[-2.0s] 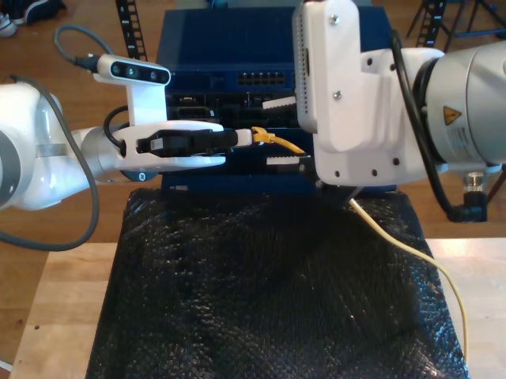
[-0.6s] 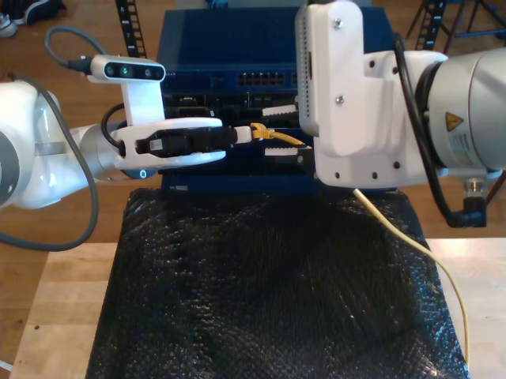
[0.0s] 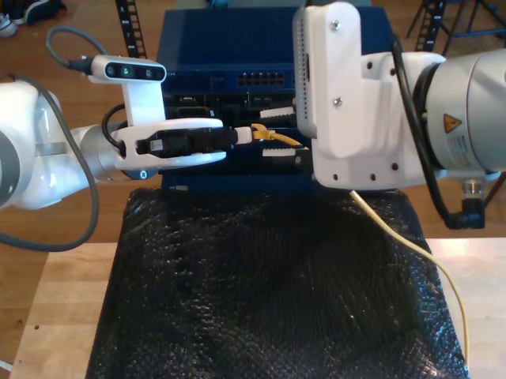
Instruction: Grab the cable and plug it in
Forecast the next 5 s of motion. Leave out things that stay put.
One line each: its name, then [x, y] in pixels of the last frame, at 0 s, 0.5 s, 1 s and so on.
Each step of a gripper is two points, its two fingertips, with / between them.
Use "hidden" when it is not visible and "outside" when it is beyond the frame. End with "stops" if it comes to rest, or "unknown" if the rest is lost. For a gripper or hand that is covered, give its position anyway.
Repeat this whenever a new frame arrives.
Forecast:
yellow ethernet cable: [384, 226] [384, 224] [386, 222] [388, 219] [390, 215] [393, 212] [393, 211] [393, 211] [394, 208] [395, 205] [433, 205]
robot's left gripper: [252, 142]/[247, 143] [253, 143]/[247, 143] [253, 143]/[247, 143] [253, 144]/[247, 144] [253, 145]/[247, 145] [254, 145]/[247, 145] [251, 143]/[243, 143] [255, 143]/[227, 140] [262, 137]/[216, 132] [182, 96]/[153, 94] [153, 139]/[139, 144]
robot's right gripper: [276, 149]/[275, 120] [275, 149]/[273, 121] [274, 147]/[272, 123] [273, 147]/[272, 124] [273, 147]/[271, 125] [272, 144]/[271, 129] [271, 143]/[271, 132] [271, 142]/[270, 132] [270, 127]/[270, 117] [275, 127]/[275, 117] [335, 130]/[336, 122]

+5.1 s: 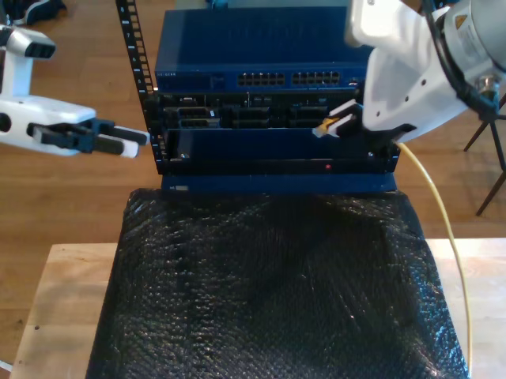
yellow ethernet cable: [440, 205] [470, 223] [459, 203] [460, 203] [460, 203] [459, 205] [459, 208] stops
robot's left gripper: [139, 145]/[129, 153] [90, 190]/[82, 212] [30, 209]/[8, 248] outside outside outside outside outside outside outside outside
robot's right gripper: [343, 131]/[344, 123] [375, 157]/[376, 151] [386, 175]/[388, 170] [392, 181]/[394, 176] [393, 182]/[394, 177] [394, 186]/[396, 181] [394, 191]/[396, 186] [395, 194]/[397, 189] stops

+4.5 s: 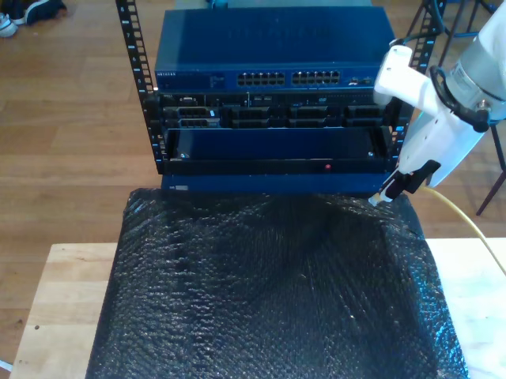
yellow ethernet cable: [459, 212] [459, 212] [458, 213] [456, 216] [458, 204] [456, 221] [438, 221] [439, 225] [441, 234] [436, 233] [421, 224]
robot's right gripper: [395, 195]/[396, 190] [394, 196]/[396, 191] [394, 198]/[395, 193] [392, 201]/[393, 196] [392, 173]/[393, 168] [368, 128]/[370, 122] [338, 112]/[338, 105] [333, 131]/[333, 125] [332, 143]/[332, 136] [325, 157]/[324, 151] [296, 149]/[295, 142]

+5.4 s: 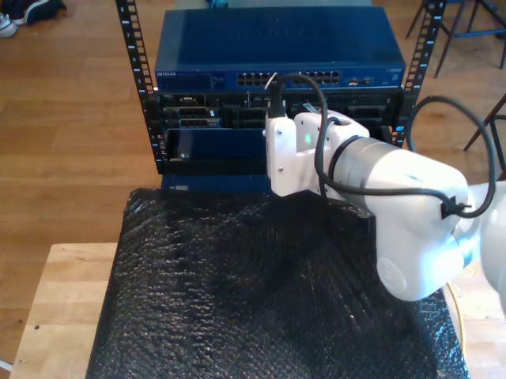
yellow ethernet cable: [411, 219] [409, 215] [411, 213] [417, 205] [427, 207] [424, 214] [421, 221] [419, 223] stops
robot's right gripper: [286, 133]/[286, 127] [281, 117]/[281, 111] [296, 108]/[297, 103] [312, 94]/[313, 89] [341, 89]/[343, 85] [354, 97]/[355, 93] [348, 97]/[349, 93] [348, 95]/[349, 91] [342, 93]/[343, 89] [341, 97]/[342, 93] [345, 96]/[346, 92]

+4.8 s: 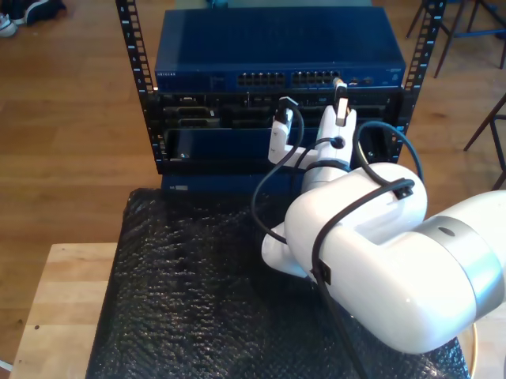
yellow ethernet cable: [415, 222] [422, 226] [429, 231] [431, 225] [421, 225] [417, 222] [417, 218] [416, 216] stops
robot's right gripper: [343, 95]/[344, 91] [348, 104]/[349, 100] [357, 113]/[358, 109] [363, 105]/[364, 101] [350, 102]/[350, 98] [343, 99]/[344, 95] [346, 90]/[347, 86] [345, 90]/[346, 86] [342, 88]/[343, 84] [341, 88]/[341, 84] [344, 91]/[345, 87]

